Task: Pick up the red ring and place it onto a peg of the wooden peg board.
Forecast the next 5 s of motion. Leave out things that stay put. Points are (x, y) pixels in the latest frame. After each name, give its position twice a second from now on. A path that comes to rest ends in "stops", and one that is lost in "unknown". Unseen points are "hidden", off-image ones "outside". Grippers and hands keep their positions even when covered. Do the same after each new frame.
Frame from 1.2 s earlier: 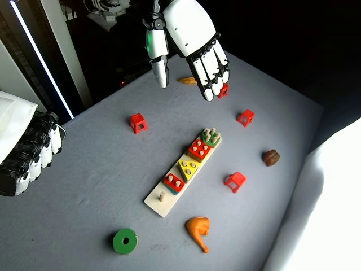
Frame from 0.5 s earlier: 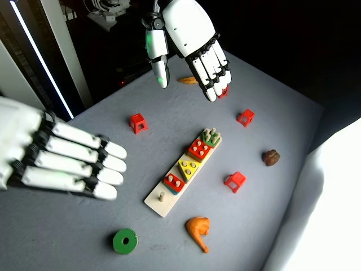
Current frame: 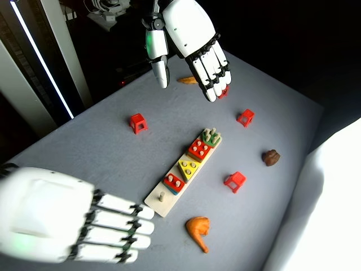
left robot hand: (104, 210) (115, 229) (116, 234) (118, 232) (121, 230) (135, 215) (155, 190) (156, 185) (155, 183) (150, 185) (128, 190)

